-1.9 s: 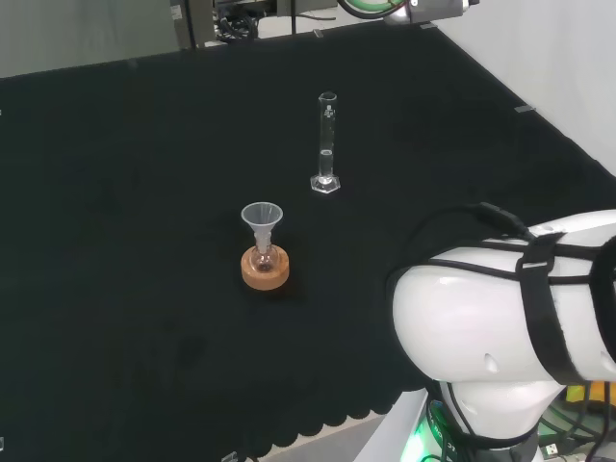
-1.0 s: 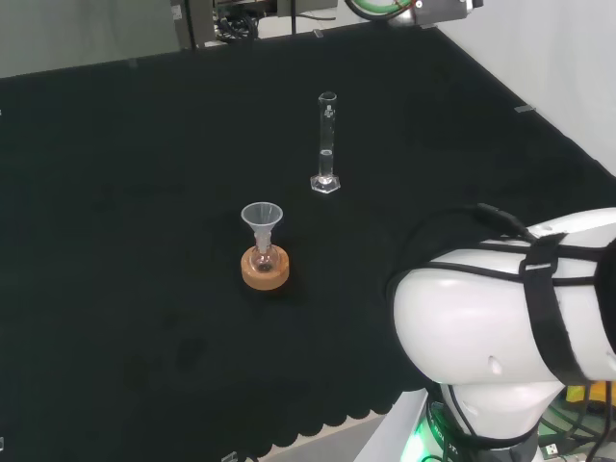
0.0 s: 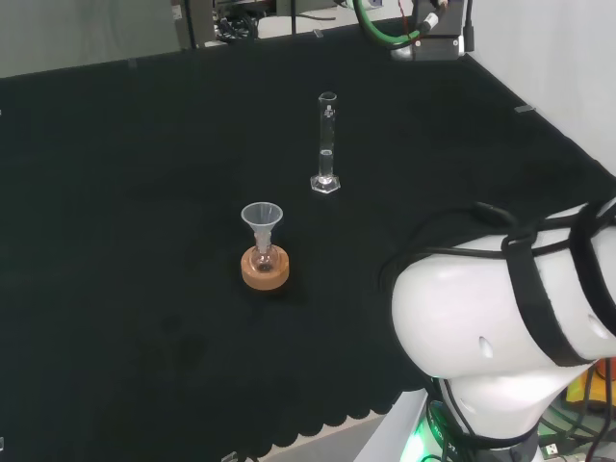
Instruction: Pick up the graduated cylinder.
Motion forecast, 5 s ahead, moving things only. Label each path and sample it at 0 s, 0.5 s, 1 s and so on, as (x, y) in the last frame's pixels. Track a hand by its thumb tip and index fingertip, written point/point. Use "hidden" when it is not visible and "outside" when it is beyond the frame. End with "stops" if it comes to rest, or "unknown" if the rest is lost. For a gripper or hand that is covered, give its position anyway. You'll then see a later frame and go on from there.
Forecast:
black and white robot hand: outside outside (347, 25)/(361, 4) (342, 44)/(355, 20) (340, 57)/(353, 29) (339, 76)/(350, 44) (339, 96)/(348, 61) (339, 116)/(346, 79) (336, 124)/(342, 87) (332, 131)/(337, 95) (326, 140)/(331, 106)

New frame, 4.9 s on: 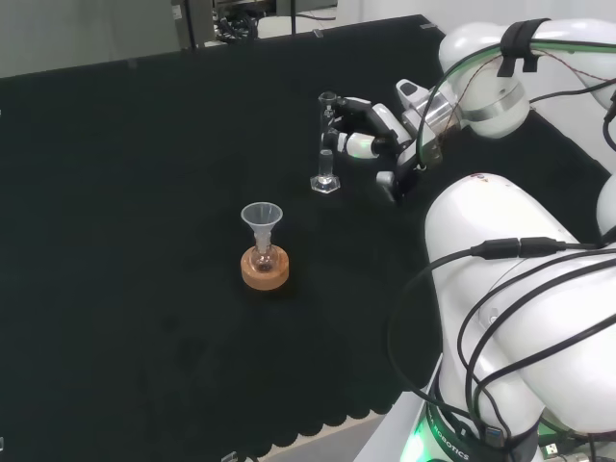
glass graduated cylinder: (326, 144) (326, 144) (326, 144) (326, 144) (326, 144) (326, 144) (326, 144) (327, 144) (328, 143) (329, 142) (331, 131)
black and white robot hand: (326, 140)/(331, 105) (324, 143)/(329, 109) (321, 143)/(323, 110) (317, 145)/(316, 113) (318, 145)/(316, 114) (319, 145)/(316, 117) (319, 145)/(315, 120) (319, 144)/(315, 121) (320, 142)/(316, 121) (321, 141)/(317, 120) (322, 131)/(315, 111)

